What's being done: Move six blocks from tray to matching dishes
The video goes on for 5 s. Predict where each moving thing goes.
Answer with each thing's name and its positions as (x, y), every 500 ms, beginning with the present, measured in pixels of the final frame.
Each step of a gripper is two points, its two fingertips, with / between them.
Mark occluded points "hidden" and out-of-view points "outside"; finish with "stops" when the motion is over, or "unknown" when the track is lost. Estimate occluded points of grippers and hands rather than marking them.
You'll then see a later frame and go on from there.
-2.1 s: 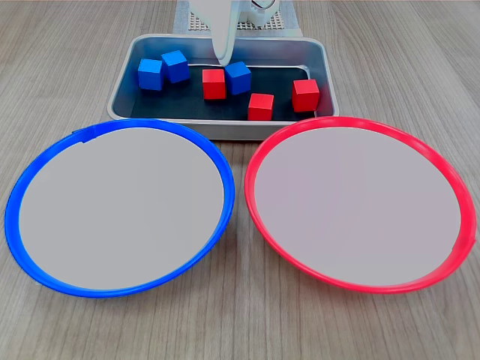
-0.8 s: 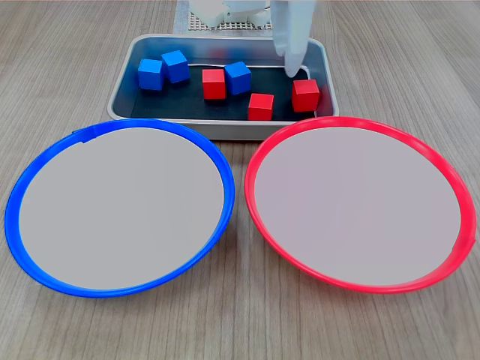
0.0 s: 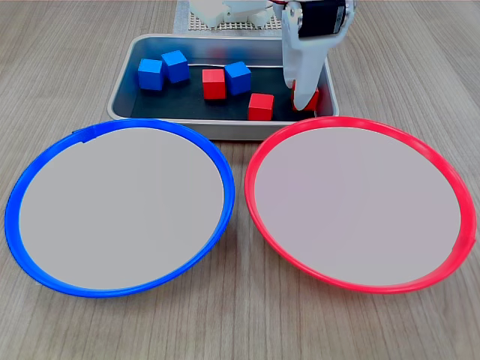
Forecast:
red block: (305, 95) (293, 59) (314, 118) (334, 176) (355, 235) (355, 235) (354, 236) (347, 240) stops
red block: (261, 107) (261, 107) (261, 107) (261, 107) (261, 107) (283, 108) (364, 135) (351, 206) stops
blue block: (238, 78) (238, 78) (238, 78) (238, 78) (238, 78) (238, 78) (238, 78) (238, 78) (238, 78) (219, 85) (188, 97)
white robot gripper: (299, 110)/(290, 87) (287, 76)/(285, 57) (271, 87)/(270, 67) (256, 99)/(254, 77) (240, 110)/(239, 87) (277, 118)/(277, 98) (350, 118)/(346, 101) (279, 75)/(276, 64) (239, 65)/(228, 42) (221, 92)/(212, 65) (186, 110)/(191, 89)

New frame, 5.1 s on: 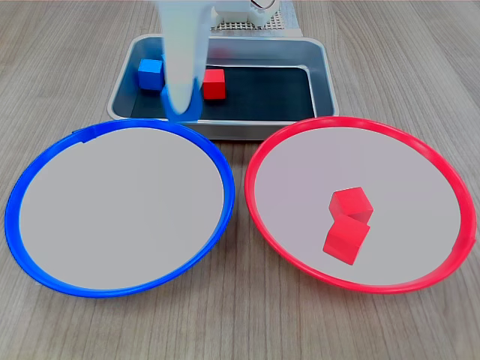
red block: (351, 206) (351, 206) (351, 206) (351, 206) (351, 206) (357, 210) (361, 213) stops
red block: (214, 84) (214, 84) (214, 84) (213, 85) (315, 126) (336, 167) (331, 191) stops
blue block: (181, 100) (103, 241) (103, 241) (103, 241) (103, 241) (103, 241) (103, 241) (103, 241) (103, 241) (103, 245) (105, 246)
blue block: (175, 67) (175, 67) (175, 67) (175, 67) (175, 67) (175, 67) (175, 67) (175, 66) (173, 59) (144, 144) (124, 204)
white robot gripper: (179, 113)/(187, 94) (167, 124)/(175, 106) (210, 82)/(198, 57) (217, 96)/(208, 74) (325, 136)/(307, 112) (252, 77)/(241, 61) (175, 39)/(167, 26) (174, 63)/(159, 46) (171, 67)/(166, 49) (136, 128)/(152, 100) (130, 122)/(149, 94)

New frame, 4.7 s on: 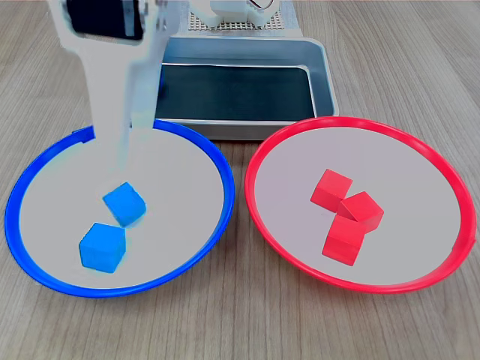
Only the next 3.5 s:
blue block: (103, 247) (106, 245) (107, 245) (107, 245) (113, 245) (122, 246) stops
blue block: (150, 76) (150, 76) (150, 76) (157, 75) (136, 131) (107, 203) (95, 231) (95, 231)
white robot gripper: (116, 173)/(140, 138) (139, 88)/(155, 65) (149, 81)/(158, 59) (152, 86)/(159, 63) (175, 65)/(180, 49) (204, 38)/(206, 30) (219, 40)/(220, 35) (224, 61)/(226, 57)

